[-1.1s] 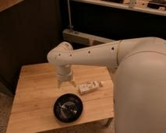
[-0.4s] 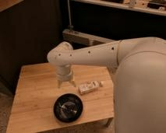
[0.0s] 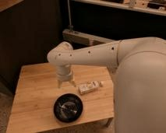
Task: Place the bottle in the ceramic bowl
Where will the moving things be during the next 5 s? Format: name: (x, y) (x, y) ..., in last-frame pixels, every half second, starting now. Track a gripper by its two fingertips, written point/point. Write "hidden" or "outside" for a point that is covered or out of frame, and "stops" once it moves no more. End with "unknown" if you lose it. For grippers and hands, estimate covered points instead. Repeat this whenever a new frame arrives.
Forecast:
robot's right gripper: (59, 87)/(75, 85) (59, 87)/(75, 85) (59, 87)/(75, 85) (61, 80)/(77, 77) (67, 77)/(79, 67) (75, 74)/(81, 61) (77, 74)/(82, 61) (86, 81)/(88, 68) (90, 83)/(91, 69) (89, 84)/(89, 71) (91, 87)/(89, 74)

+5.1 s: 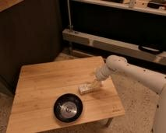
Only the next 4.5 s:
small white bottle: (90, 87) (90, 87) (90, 87) (90, 87) (87, 85) (82, 84) (75, 90) (72, 101) (71, 107) (71, 107)
black ceramic bowl: (68, 108) (68, 108) (68, 108) (68, 108) (68, 108) (68, 108) (68, 108) (70, 107) (71, 107) (71, 107)
robot's right gripper: (92, 87)/(90, 75) (91, 89)/(88, 77) (91, 90)/(87, 79) (89, 89)/(87, 83) (86, 84)/(86, 83) (81, 81)/(80, 80) (73, 88)/(73, 87) (70, 103)/(68, 99) (73, 111)/(68, 98) (73, 112)/(68, 98)

